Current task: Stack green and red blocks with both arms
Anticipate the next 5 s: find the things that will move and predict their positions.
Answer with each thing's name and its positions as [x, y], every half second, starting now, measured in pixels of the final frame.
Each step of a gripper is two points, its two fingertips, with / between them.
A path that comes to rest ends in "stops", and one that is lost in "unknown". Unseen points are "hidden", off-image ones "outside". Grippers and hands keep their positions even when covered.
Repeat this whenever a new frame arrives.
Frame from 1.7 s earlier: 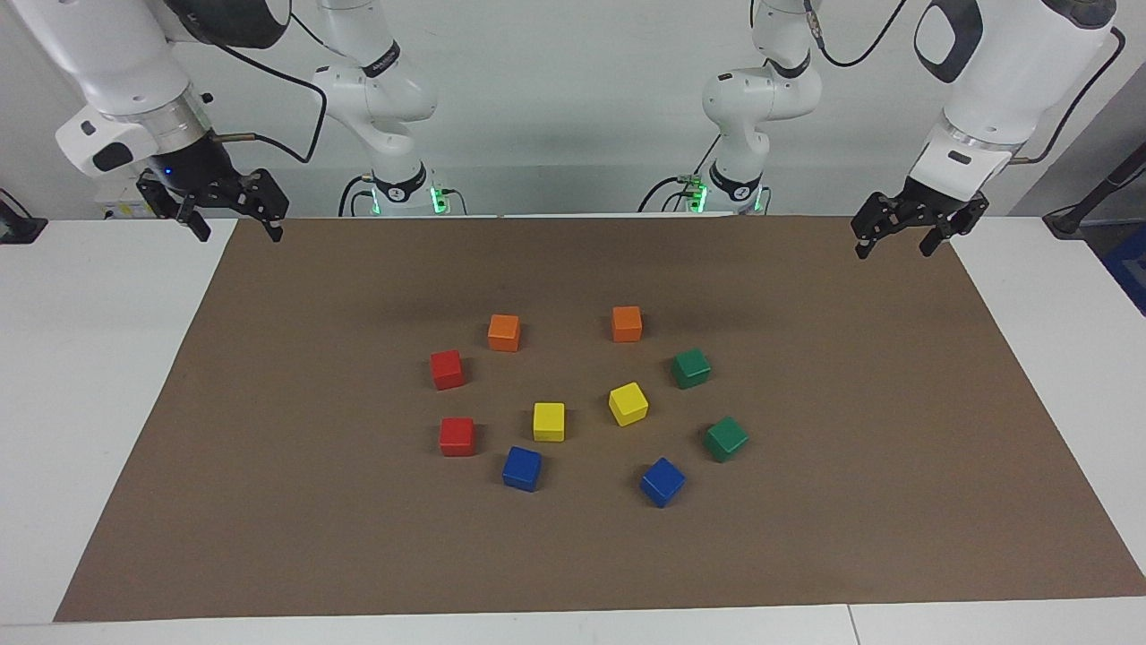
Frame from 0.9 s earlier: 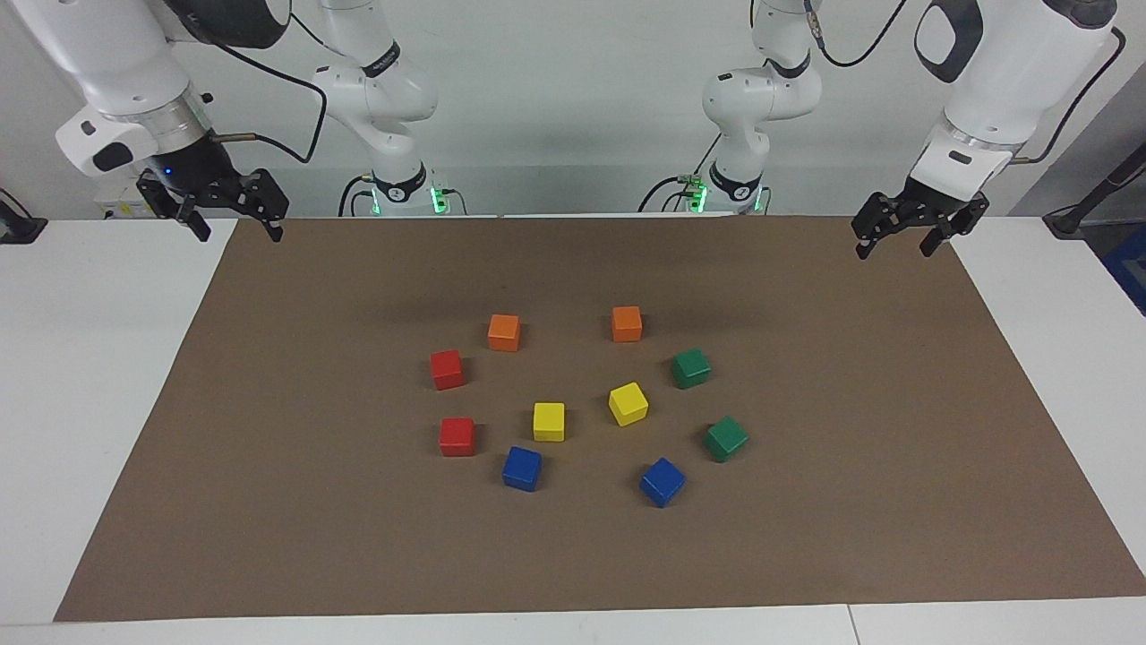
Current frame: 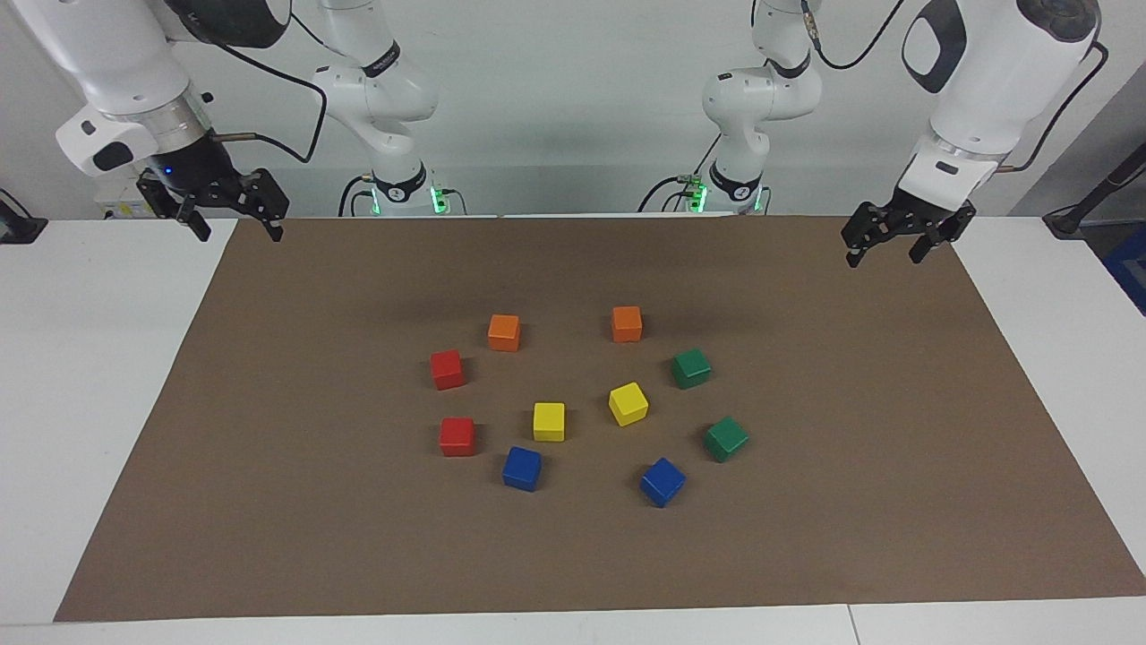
green block: [691, 367] [691, 367] [691, 367] [691, 367] [691, 367] [691, 367] [691, 367] [693, 367] [780, 369] [871, 376] [873, 386]
robot's left gripper: [852, 262]/[910, 258] [745, 313]/[796, 303] [691, 351]/[734, 335] [672, 361]/[713, 344] [672, 375]/[715, 360] [671, 378]/[714, 363] [671, 379]/[713, 364] [680, 378]/[705, 369] [773, 373]/[800, 367] [859, 381]/[886, 376] [856, 393]/[884, 389]
robot's right gripper: [209, 236]/[276, 236] [216, 235]/[282, 236] [238, 245]/[304, 244] [325, 297]/[385, 293] [373, 329]/[427, 325] [397, 356]/[450, 350] [410, 369]/[462, 362] [418, 367]/[468, 359] [421, 362]/[469, 354] [419, 369]/[467, 361] [422, 372]/[464, 366]

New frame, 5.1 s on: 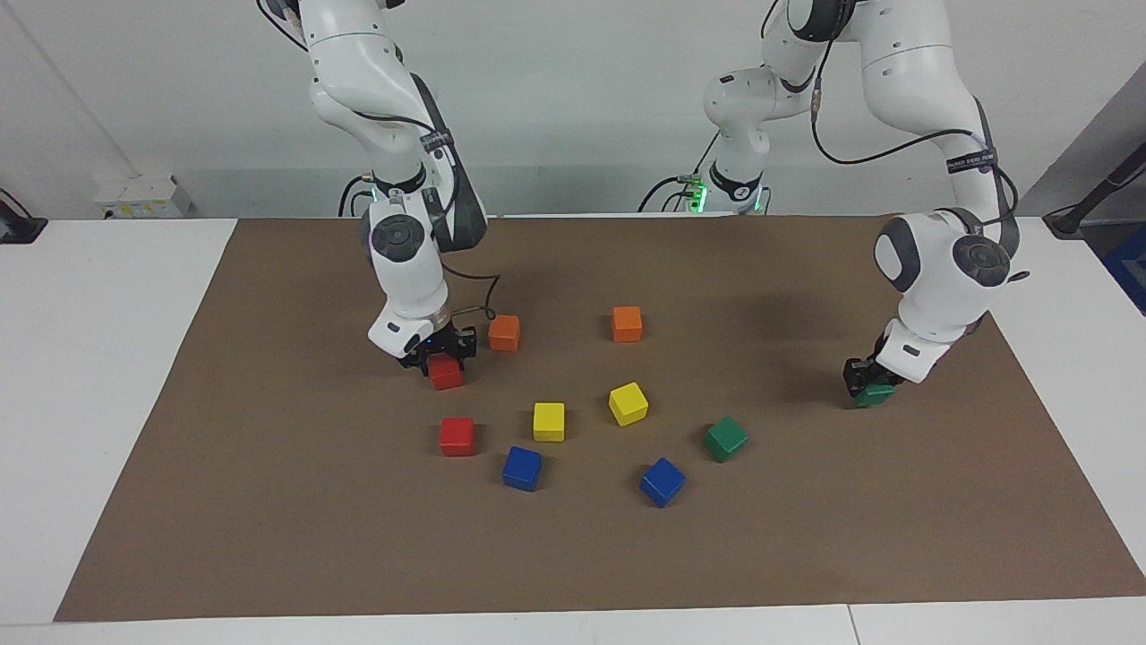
red block: [444, 369] [435, 371] [379, 378] [347, 379] [334, 377] stops
green block: [725, 437] [725, 437] [725, 437] [725, 437] [725, 437] [725, 437] [725, 437] [725, 437] [727, 436] [752, 420] [844, 378]
robot's left gripper: [856, 393]/[883, 390] [850, 395]/[875, 391] [848, 395]/[874, 391] [846, 396]/[890, 389] [821, 417]/[864, 401] [726, 442]/[764, 417] [725, 453]/[762, 426] [715, 456]/[750, 428] [712, 454]/[744, 429] [742, 433]/[765, 417] [828, 386]/[856, 378]
robot's right gripper: [426, 373]/[460, 367] [425, 371]/[454, 368] [315, 379]/[345, 381] [317, 380]/[345, 380] [325, 376]/[354, 375] [327, 374]/[355, 372] [312, 370]/[361, 367] [305, 341]/[363, 337] [355, 372]/[416, 364] [393, 410]/[451, 401] [422, 418]/[477, 412]

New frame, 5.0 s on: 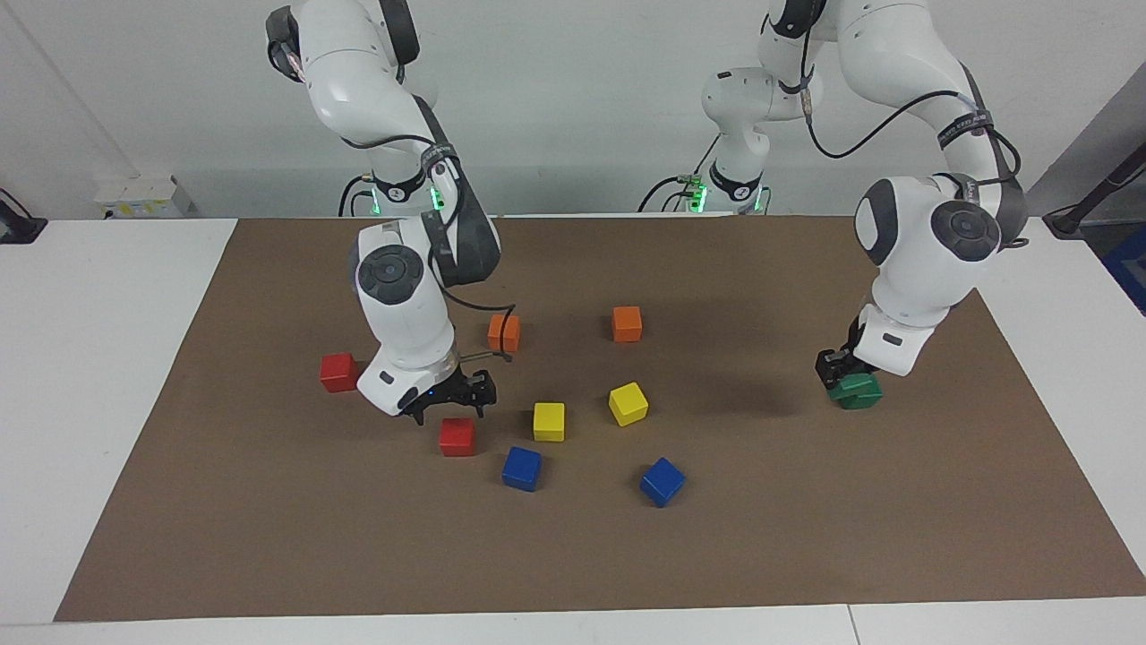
red block: [457, 435] [457, 435] [457, 435] [457, 435] [457, 435] [458, 435] [454, 434] [383, 409] [323, 365] [321, 346] [327, 342]
green block: [849, 376] [873, 372] [889, 371] [889, 370] [884, 371] [880, 374] stops
robot's left gripper: [830, 385]/[859, 377] [859, 376]/[889, 375] [874, 374]/[904, 375] [873, 374]/[901, 375] [869, 378]/[897, 377] [863, 381]/[891, 379] [858, 381]/[886, 379] [861, 381]/[888, 380] [860, 382]/[888, 380] [855, 378]/[903, 375] [875, 338]/[926, 335]
robot's right gripper: [422, 419]/[477, 413] [419, 436]/[474, 430] [419, 437]/[472, 436] [426, 436]/[478, 434] [431, 440]/[482, 439] [435, 442]/[486, 440] [441, 440]/[471, 441] [359, 408]/[392, 410] [291, 362]/[326, 360] [309, 351]/[341, 348] [319, 349]/[351, 343]

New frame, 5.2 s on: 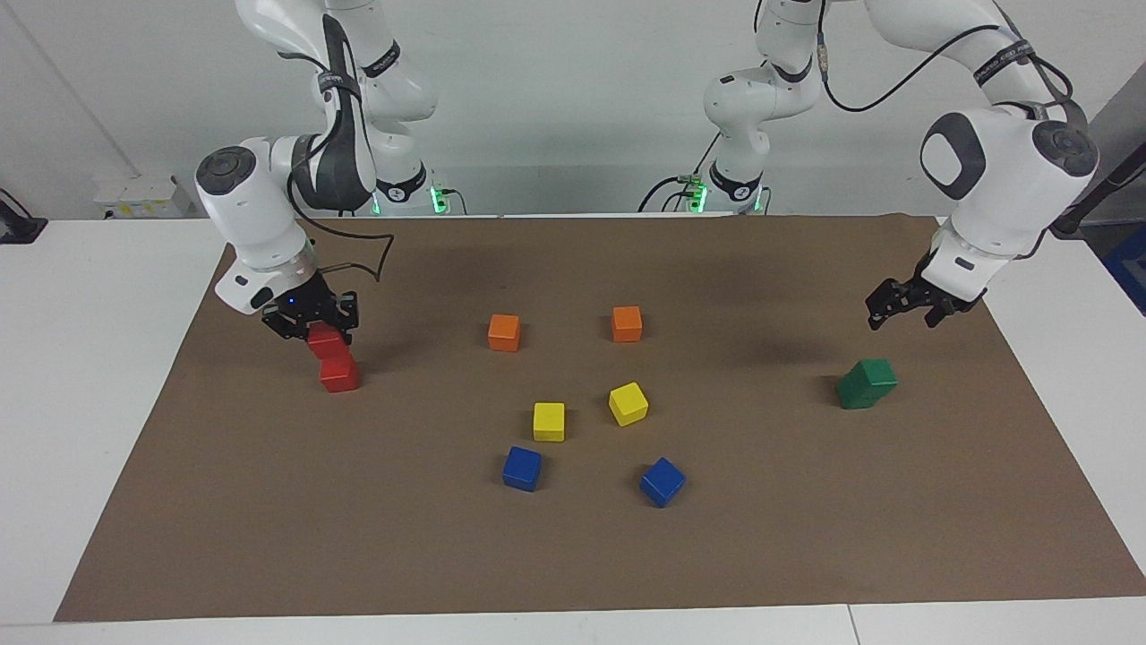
robot's left gripper: [878, 317]/[930, 314] [872, 267]/[927, 265] [853, 264]/[908, 262] [854, 256]/[910, 255] [851, 266]/[906, 265] [850, 265]/[905, 264] [845, 264]/[902, 263] [851, 247]/[910, 247] stops

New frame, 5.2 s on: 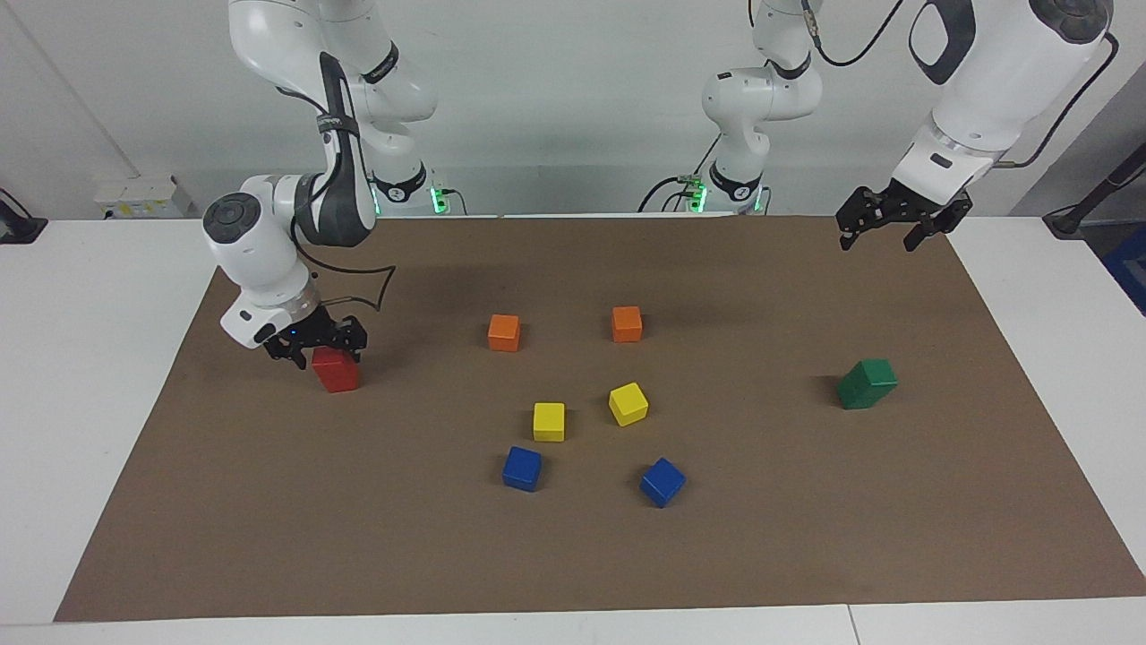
robot's right gripper: [307, 366]/[354, 360] [297, 364]/[349, 360] [268, 295]/[332, 291] [230, 220]/[296, 219] [231, 215]/[296, 215] [222, 215]/[287, 216] [210, 213]/[276, 217] stops

